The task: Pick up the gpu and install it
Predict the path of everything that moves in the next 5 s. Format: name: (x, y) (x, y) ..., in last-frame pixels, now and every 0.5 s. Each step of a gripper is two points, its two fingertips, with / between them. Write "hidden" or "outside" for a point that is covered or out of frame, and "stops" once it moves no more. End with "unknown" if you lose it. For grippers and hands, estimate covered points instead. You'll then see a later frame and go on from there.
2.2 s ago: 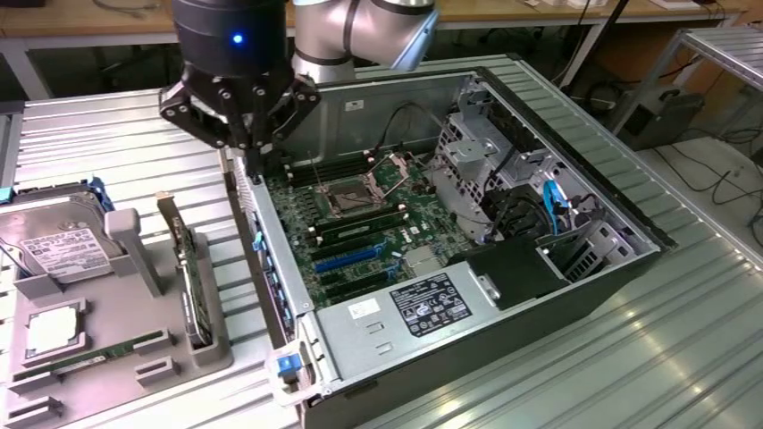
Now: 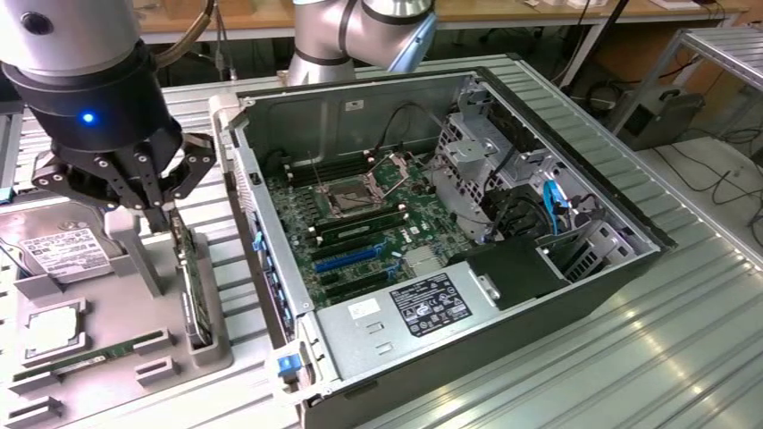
gripper: (164, 225)/(164, 226) (163, 227)/(162, 227) (163, 227)/(162, 227) (163, 227)/(162, 227) (168, 226)/(157, 228) (183, 228)/(146, 235) (185, 234)/(148, 241) (186, 241)/(150, 249) (187, 248)/(152, 255) (186, 255)/(152, 262) (187, 259)/(153, 267)

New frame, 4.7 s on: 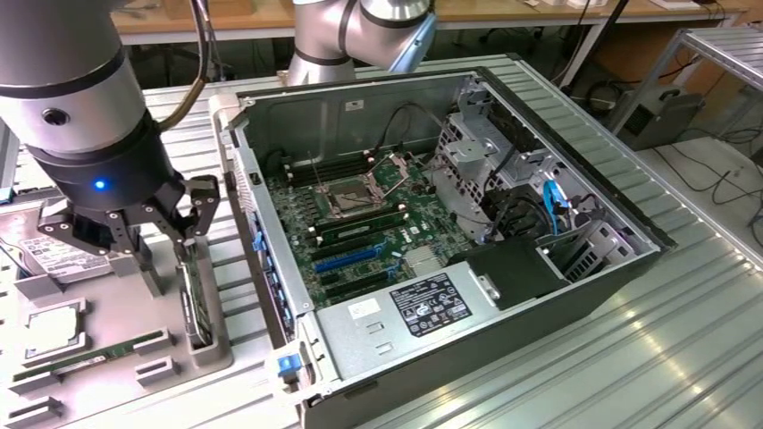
gripper: (186, 257)/(152, 264) (188, 261)/(155, 268) (195, 264)/(162, 272) (197, 269)/(165, 276) (200, 275)/(168, 283) (202, 278)/(171, 285) stops

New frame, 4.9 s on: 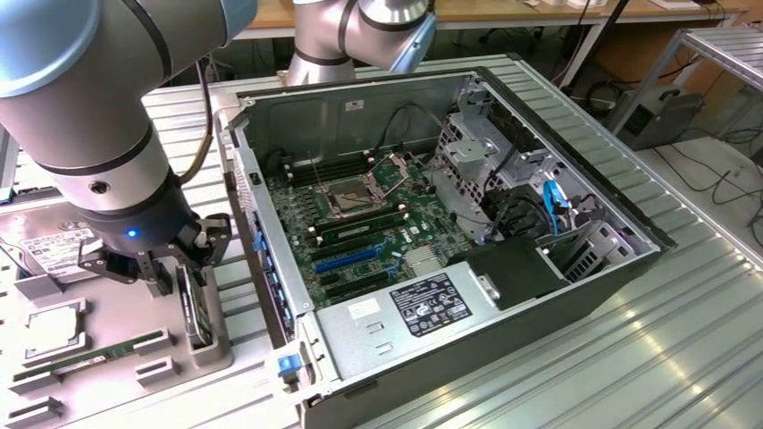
graphics card: (191, 284) (190, 284) (190, 285) (190, 285) (190, 285) (190, 284) (188, 281) (186, 278) (184, 270) (181, 260) (179, 250)
gripper: (202, 281)/(172, 288) (199, 282)/(176, 287) (196, 283)/(179, 287) (195, 283)/(179, 287) (195, 283)/(179, 287) (196, 282)/(180, 286) (194, 279)/(179, 283) (191, 274)/(176, 278) (187, 262)/(171, 266) (183, 247)/(165, 251) (181, 235)/(162, 240)

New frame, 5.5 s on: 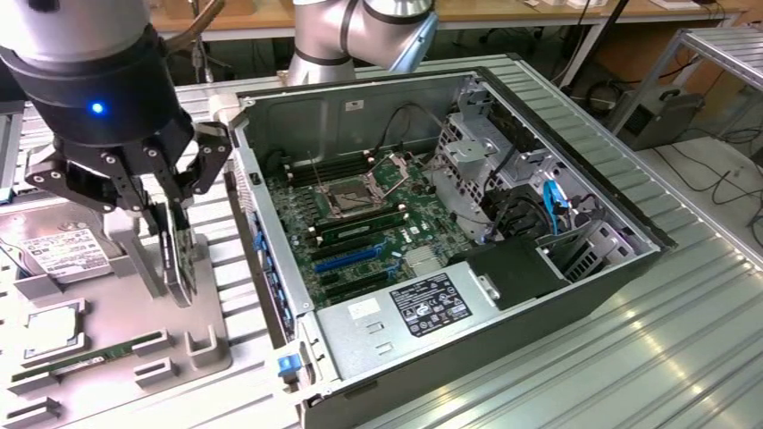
graphics card: (176, 240) (187, 224) (212, 207) (246, 191) (279, 188) (310, 186) (333, 185) (355, 184) (375, 184) (396, 183) (417, 182)
gripper: (182, 222)/(163, 227) (194, 207)/(174, 212) (222, 185)/(201, 189) (252, 172)/(232, 175) (280, 166)/(261, 170) (309, 162)/(291, 165) (332, 163)/(315, 167) (352, 164)/(336, 167) (371, 164)/(356, 167) (390, 165)/(376, 168) (410, 165)/(396, 168)

